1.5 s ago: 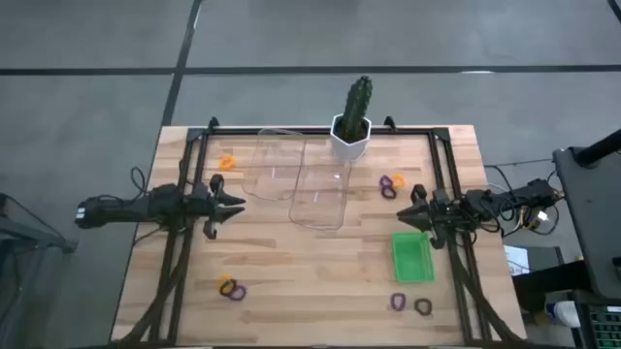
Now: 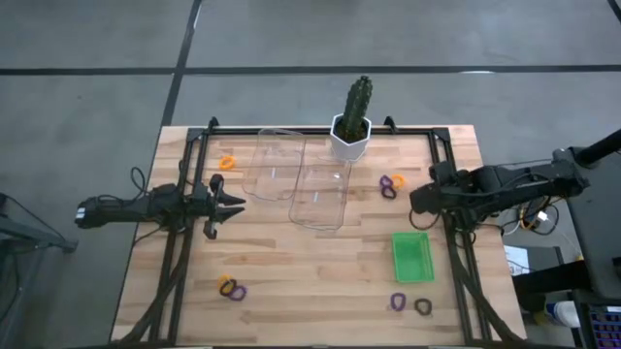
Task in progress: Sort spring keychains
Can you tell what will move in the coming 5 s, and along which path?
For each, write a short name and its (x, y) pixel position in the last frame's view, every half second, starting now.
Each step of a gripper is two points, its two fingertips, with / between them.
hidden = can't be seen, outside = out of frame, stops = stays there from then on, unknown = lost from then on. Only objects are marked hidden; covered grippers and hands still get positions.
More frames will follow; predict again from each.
orange spring keychain: (398, 180) (398, 180) (398, 180) hidden (405, 184) (403, 184) (401, 189) (407, 197) (414, 202) (369, 191) (340, 192)
robot's right gripper: (419, 189)/(428, 185) (407, 176)/(418, 176) (398, 181)/(409, 181) (399, 184)/(410, 183) (405, 184)/(408, 184) (414, 176)/(414, 176) (398, 180)/(398, 180) (417, 194)/(417, 194) (412, 193)/(412, 192) (371, 184)/(371, 184) (341, 184)/(341, 184)

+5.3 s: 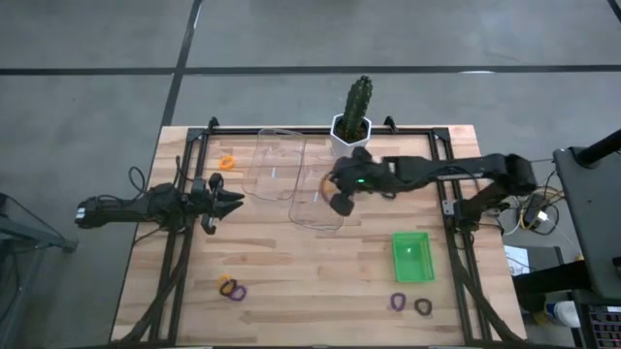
orange spring keychain: (327, 187) (321, 196) (319, 200) (315, 204) stops
robot's left gripper: (245, 199)/(245, 204) (246, 200)/(245, 204) (246, 200)/(245, 203) (240, 178)/(241, 181) (219, 153)/(222, 154) (215, 137)/(221, 140) (215, 121)/(221, 124) (219, 132)/(225, 134) (217, 150)/(223, 152) (221, 152)/(226, 153) (223, 154)/(229, 154)
robot's right gripper: (330, 180)/(330, 180) (322, 192)/(322, 191) (326, 199)/(326, 198) (324, 200)/(325, 194) (321, 189)/(323, 181) (335, 178)/(336, 169) (362, 173)/(363, 165) (384, 175)/(384, 168) (387, 176)/(387, 168) stops

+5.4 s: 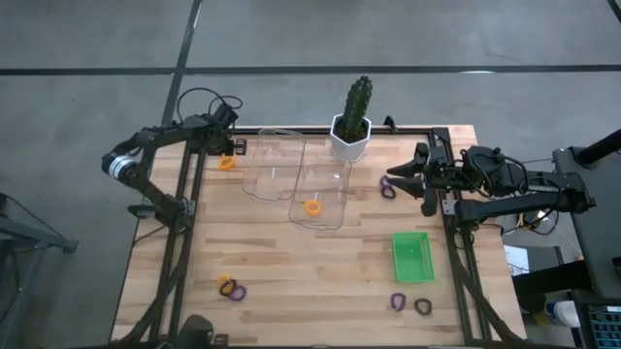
orange spring keychain: (226, 162) (226, 162) (226, 162) (226, 162) (226, 163) (226, 164) (226, 165) (226, 165) (226, 160) (225, 153) (237, 132)
robot's left gripper: (222, 151)/(227, 151) (222, 153)/(227, 154) (220, 154)/(224, 156) (217, 152)/(221, 155) (220, 152)/(224, 155) (221, 151)/(225, 155) (220, 154)/(224, 157) (218, 160)/(223, 162) (221, 159)/(222, 159) (218, 148)/(218, 148) (236, 129)/(236, 129)

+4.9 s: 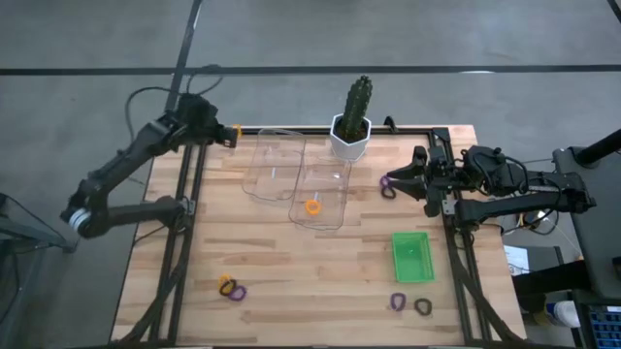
orange spring keychain: (236, 132) (248, 136) (249, 150) (285, 140) (312, 144) (333, 142) (331, 145) (331, 145) (334, 150) (335, 157) (329, 173)
robot's left gripper: (231, 130)/(231, 130) (251, 136)/(251, 136) (255, 144)/(255, 144) (287, 139)/(287, 139) (315, 134)/(315, 134) (328, 139)/(328, 139) (325, 142)/(325, 142) (325, 144)/(325, 144) (323, 143)/(326, 146) (288, 137)/(294, 144) (231, 146)/(238, 151)
robot's right gripper: (388, 183)/(387, 176) (382, 185)/(381, 178) (374, 188)/(373, 182) (363, 184)/(363, 176) (350, 174)/(353, 161) (335, 161)/(342, 143) (329, 154)/(336, 138) (333, 146)/(334, 145) (333, 146)/(333, 145) (341, 161)/(342, 160) (325, 196)/(325, 195)

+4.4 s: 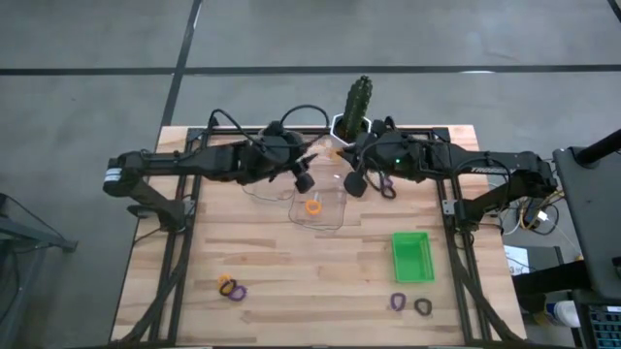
orange spring keychain: (337, 154) (330, 170) (323, 186) (316, 202) (315, 206) stops
robot's left gripper: (307, 143)/(312, 151) (235, 141)/(242, 147) (217, 168)/(225, 172) (227, 186)/(234, 189) (226, 208)/(231, 212) (222, 209)/(227, 212) (220, 211)/(226, 214) (226, 210)/(231, 213) stops
robot's right gripper: (339, 153)/(339, 152) (328, 190)/(328, 190) (319, 202)/(320, 201) (317, 202)/(317, 201) (316, 205)/(316, 203) (331, 200)/(332, 192) (373, 182)/(375, 175) (377, 181)/(382, 176) (379, 188)/(385, 183) (378, 192)/(384, 186) (383, 185)/(383, 184)

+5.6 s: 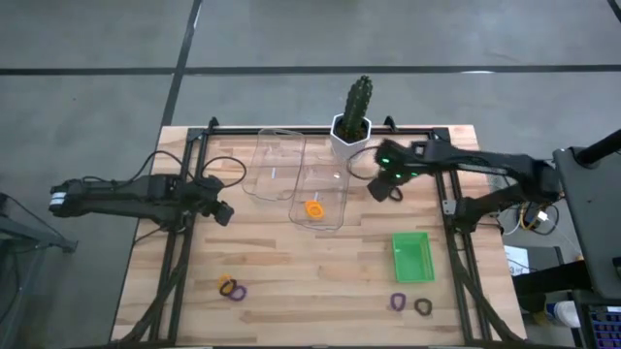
purple spring keychain: hidden (415, 207) (421, 218) (400, 215) (371, 191) hidden hidden hidden hidden hidden (405, 266)
robot's right gripper: (380, 182)/(380, 182) (409, 211)/(408, 211) (432, 231)/(431, 231) (393, 226)/(393, 225) (362, 198)/(362, 196) (370, 211)/(370, 210) (407, 248)/(407, 246) (410, 260)/(411, 258) (408, 264)/(410, 262) (397, 278)/(399, 270) (409, 305)/(411, 299)

